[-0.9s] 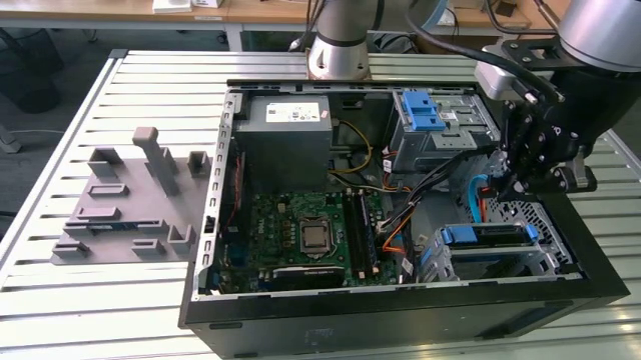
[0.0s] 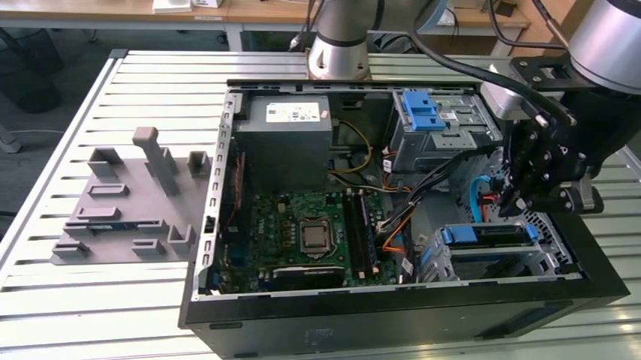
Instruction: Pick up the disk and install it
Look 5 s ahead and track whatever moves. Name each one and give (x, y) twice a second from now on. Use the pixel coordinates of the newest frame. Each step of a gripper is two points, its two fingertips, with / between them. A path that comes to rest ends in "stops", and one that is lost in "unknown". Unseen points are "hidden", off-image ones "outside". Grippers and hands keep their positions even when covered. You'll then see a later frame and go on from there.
black robot gripper: (497, 203)/(502, 215) (497, 206)/(502, 218) (497, 209)/(502, 221) (497, 212)/(502, 224) (498, 215)/(503, 227) stops

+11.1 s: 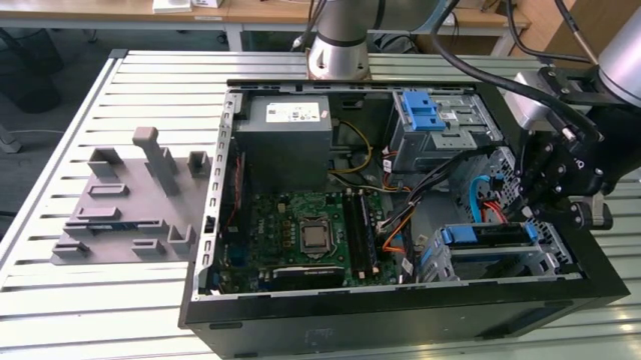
black robot gripper: (505, 210)/(512, 222) (497, 210)/(503, 221) (499, 206)/(505, 218) (496, 202)/(502, 214) (490, 198)/(496, 210) (490, 192)/(496, 204) (490, 186)/(496, 197) (491, 181)/(497, 191) (490, 174)/(496, 186) (486, 167)/(495, 187) (483, 168)/(493, 189)

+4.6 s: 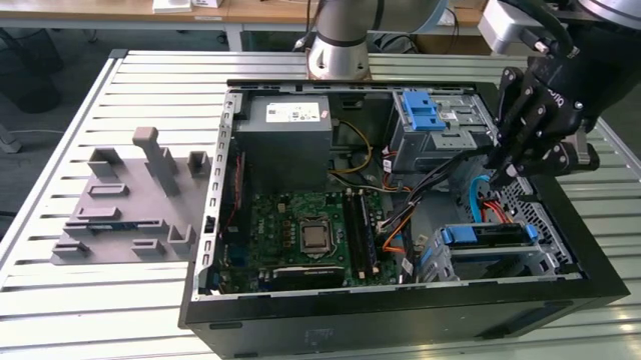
black robot gripper: (486, 165)/(495, 187) (483, 169)/(492, 190) (480, 173)/(490, 192) (479, 179)/(488, 195) (479, 183)/(487, 198) (479, 187)/(486, 200) (479, 190)/(485, 203) (479, 194)/(485, 205) (478, 196)/(484, 207) stops

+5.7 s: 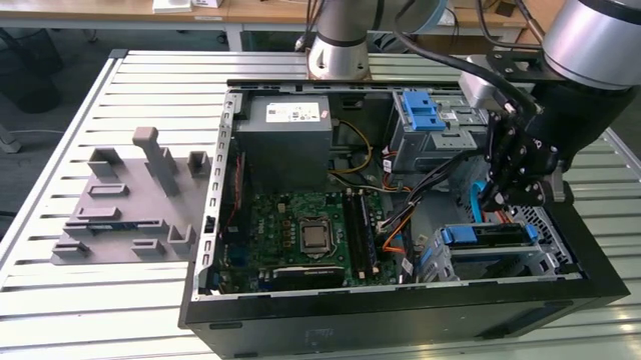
black robot gripper: (479, 200)/(485, 211) (480, 203)/(486, 214) (480, 207)/(486, 219) (481, 210)/(487, 222) (481, 212)/(486, 224) (481, 216)/(486, 229) (481, 217)/(486, 231) stops

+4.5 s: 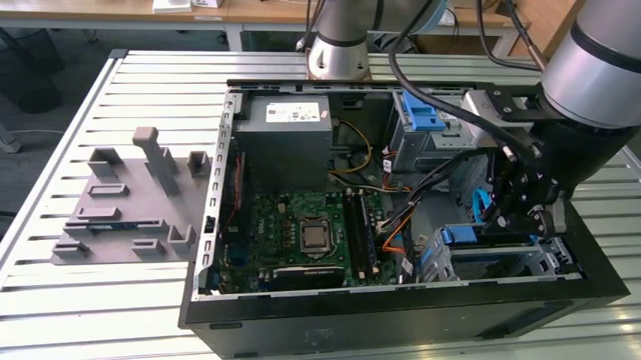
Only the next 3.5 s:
black robot gripper: (481, 220)/(486, 234) (481, 220)/(486, 235) (481, 219)/(485, 236) (481, 217)/(485, 238) (481, 216)/(485, 238) (482, 215)/(488, 238) (484, 212)/(490, 236) (486, 208)/(492, 232)

